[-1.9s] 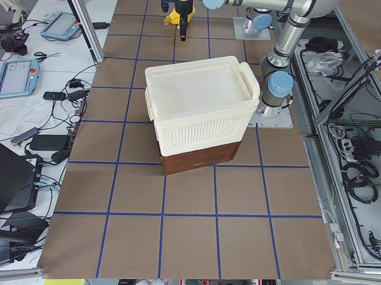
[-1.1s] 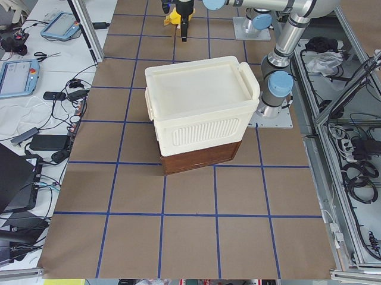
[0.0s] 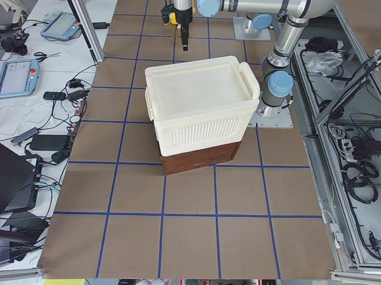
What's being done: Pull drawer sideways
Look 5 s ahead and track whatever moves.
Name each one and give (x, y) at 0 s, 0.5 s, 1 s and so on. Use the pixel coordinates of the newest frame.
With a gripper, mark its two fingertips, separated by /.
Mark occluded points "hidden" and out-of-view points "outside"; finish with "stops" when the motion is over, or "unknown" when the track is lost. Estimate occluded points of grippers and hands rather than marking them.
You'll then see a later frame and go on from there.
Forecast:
black robot gripper: (185, 50)/(185, 46) (187, 65)/(187, 61) (189, 80)/(189, 75) (187, 89)/(186, 84) (185, 92)/(184, 87) (183, 94)/(182, 90) (182, 97)/(180, 92) stops

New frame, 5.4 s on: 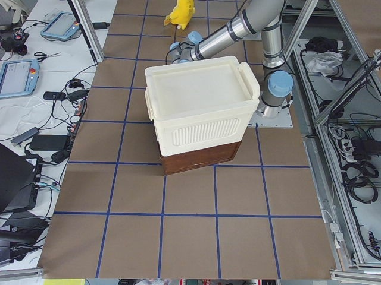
black robot gripper: (180, 97)/(180, 94) (181, 96)/(180, 94) (181, 94)/(180, 93) (181, 93)/(180, 92) (181, 92)/(180, 91) (181, 91)/(181, 90) (182, 90)/(181, 89) (182, 88)/(181, 87) (182, 87)/(181, 85) stops

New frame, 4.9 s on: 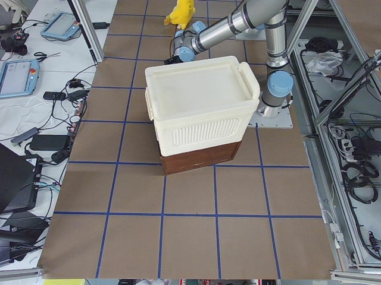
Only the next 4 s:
black robot gripper: (182, 85)/(181, 84) (182, 84)/(181, 81) (182, 84)/(181, 79) (181, 78)/(179, 73) (180, 70)/(177, 66) (179, 63)/(177, 58) (181, 55)/(180, 51) (182, 50)/(182, 46) (182, 47)/(182, 42)

